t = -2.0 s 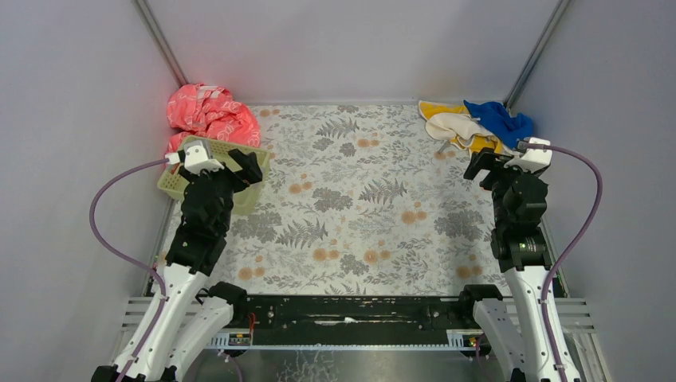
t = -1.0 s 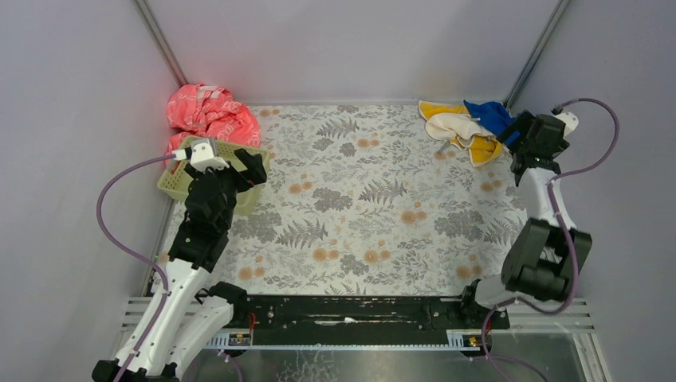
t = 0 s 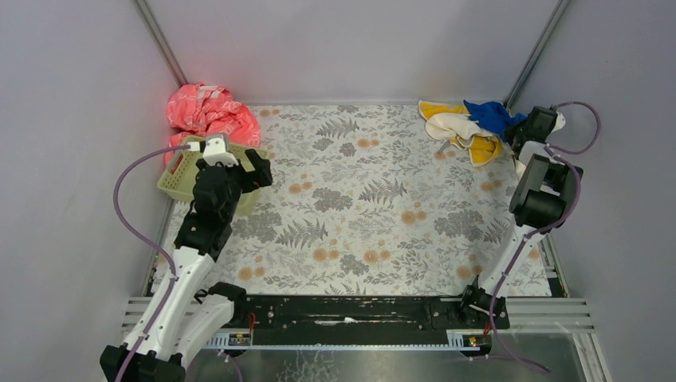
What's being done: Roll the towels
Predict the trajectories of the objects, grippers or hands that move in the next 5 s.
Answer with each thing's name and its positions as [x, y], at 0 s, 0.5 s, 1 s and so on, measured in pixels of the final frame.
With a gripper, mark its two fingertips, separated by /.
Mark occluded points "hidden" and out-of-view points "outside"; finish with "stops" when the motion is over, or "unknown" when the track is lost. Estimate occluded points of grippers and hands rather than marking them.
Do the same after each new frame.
blue towel: [497, 119] [493, 96] [388, 148] [371, 206] [371, 206] [374, 207] [380, 210] [384, 213] [384, 217] stops
robot's left gripper: [235, 166]/[268, 160] [241, 166]/[273, 162] [255, 170]/[285, 168] [288, 191]/[316, 191] [318, 227]/[345, 231] [306, 227]/[332, 227] [297, 203]/[324, 200] [306, 196]/[332, 194] [323, 219]/[346, 221] [321, 252]/[346, 257] [285, 224]/[311, 219]
robot's right gripper: [507, 132]/[507, 132] [502, 74]/[502, 74] [373, 130]/[375, 129] [357, 187]/[377, 179] [391, 185]/[412, 183] [391, 204]/[412, 205] [386, 230]/[411, 229] [418, 172]/[441, 177] [418, 171]/[438, 176] [442, 175]/[460, 185] [416, 173]/[436, 180]

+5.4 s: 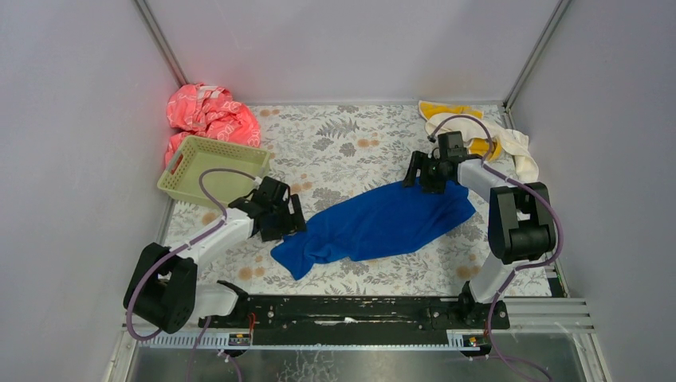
blue towel: [383, 222] [385, 221] [386, 221] [385, 221] [384, 221] [382, 221] [381, 221] [378, 219] [376, 217] [375, 217] [376, 194]
robot's left gripper: [281, 236]/[306, 229] [290, 246]/[304, 241] [303, 246]/[308, 244] [301, 242]/[321, 237] [286, 259]/[306, 252] [296, 256]/[300, 255] [281, 201]/[282, 201] [276, 187]/[278, 187] [274, 190]/[275, 190] [272, 190]/[274, 190] [267, 176]/[268, 176]
robot's right gripper: [402, 186]/[420, 191] [403, 193]/[422, 199] [404, 194]/[423, 199] [404, 193]/[423, 198] [405, 192]/[424, 198] [404, 192]/[423, 198] [410, 191]/[431, 197] [443, 163]/[463, 167] [446, 172]/[460, 171] [448, 173]/[458, 172] [464, 169]/[464, 169]

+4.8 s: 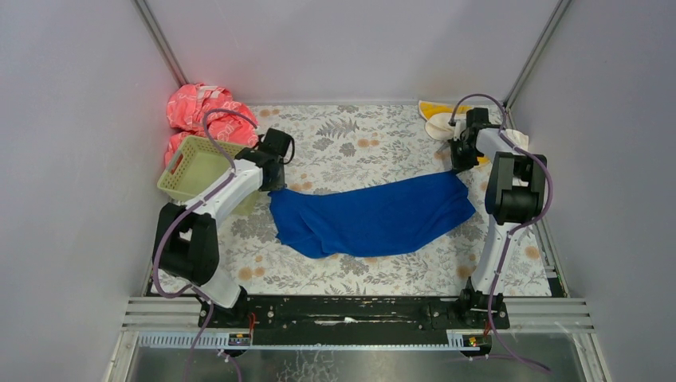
blue towel: [374, 216] [378, 160] [370, 152] [375, 188] [381, 217] [384, 210] [383, 211] [380, 214] stops
robot's left gripper: [269, 188]/[271, 188] [259, 135]/[260, 135] [224, 135]/[227, 135] [271, 164]/[273, 164] [288, 167]/[290, 167] [274, 166]/[293, 164] [279, 221]/[298, 218] [264, 241]/[286, 232] [267, 188]/[294, 182] [265, 187]/[292, 183] [274, 174]/[299, 170]
robot's right gripper: [455, 173]/[455, 173] [495, 118]/[495, 118] [536, 139]/[536, 139] [504, 167]/[504, 167] [491, 178]/[491, 178] [477, 163]/[498, 169] [447, 195]/[471, 206] [444, 196]/[468, 208] [451, 212]/[474, 229] [468, 225]/[487, 248] [481, 204]/[502, 226]

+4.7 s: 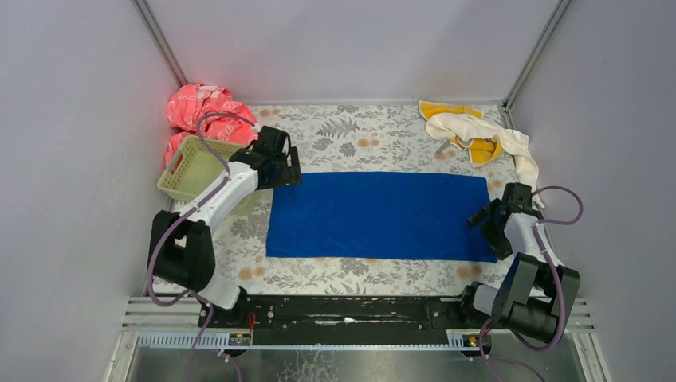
blue towel: [381, 216] [381, 216] [381, 216] [381, 216] [381, 216] [382, 216] [386, 214] [389, 213] [389, 213] [391, 206] [389, 196]
robot's left gripper: [268, 185]/[296, 181] [274, 170]/[297, 167] [274, 168]/[296, 170] [272, 166]/[294, 171] [272, 166]/[294, 171] [274, 166]/[295, 171] [282, 166]/[296, 169] [283, 166]/[294, 168] [288, 169]/[291, 169] [287, 159]/[288, 159] [279, 143]/[280, 144]
robot's right gripper: [473, 229]/[492, 252] [486, 176]/[507, 193] [477, 168]/[495, 172] [474, 177]/[486, 177] [476, 178]/[485, 178] [483, 179]/[486, 178] [493, 178]/[493, 178] [493, 178]/[493, 178] [494, 178]/[494, 178] [495, 173]/[495, 173] [494, 158]/[494, 158]

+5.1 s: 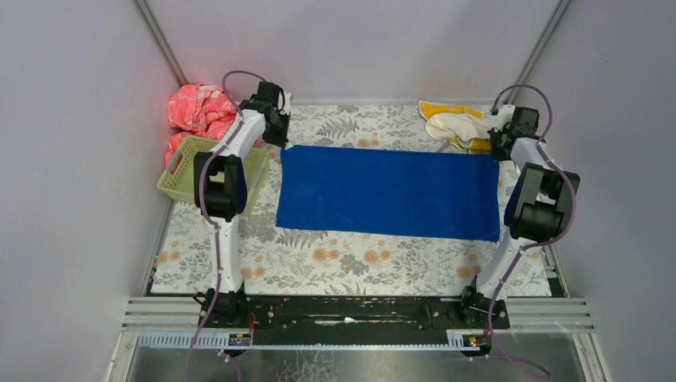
blue towel: [389, 193] [388, 196] [388, 207] [387, 208] [387, 199] [387, 191] [387, 182] [388, 188] [388, 196] stops
robot's left gripper: [278, 145]/[279, 145] [271, 154]/[273, 154] [268, 183]/[270, 182] [268, 195]/[269, 195] [268, 146]/[269, 146] [270, 144]/[271, 144] [272, 138]/[273, 138] [272, 158]/[273, 157] [273, 174]/[274, 174] [274, 184]/[276, 184] [275, 194]/[277, 194]
robot's right gripper: [497, 156]/[497, 156] [504, 170]/[504, 170] [511, 188]/[511, 188] [508, 208]/[508, 208] [506, 164]/[506, 164] [499, 153]/[499, 153] [500, 145]/[500, 145] [506, 170]/[506, 170] [512, 190]/[512, 190] [516, 202]/[516, 202] [515, 213]/[517, 213]

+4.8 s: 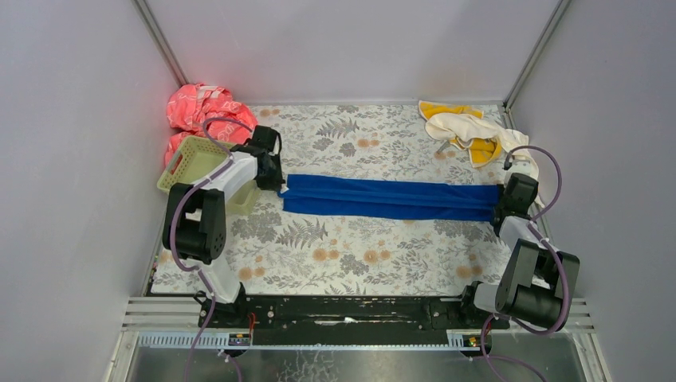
robot's left gripper: [275, 188]/[276, 188] [266, 197]/[278, 196] [265, 189]/[287, 183] [294, 186]/[315, 179] [284, 176]/[306, 167] [271, 180]/[297, 170] [263, 202]/[288, 190] [263, 201]/[287, 190] [263, 200]/[287, 190] [265, 205]/[286, 193] [272, 206]/[281, 200]
robot's right gripper: [517, 206]/[517, 206] [518, 215]/[535, 218] [508, 177]/[529, 185] [480, 181]/[499, 195] [478, 197]/[498, 214] [486, 221]/[500, 234] [482, 228]/[493, 239] [480, 230]/[486, 237] [487, 231]/[487, 231] [504, 223]/[504, 223] [499, 224]/[499, 224]

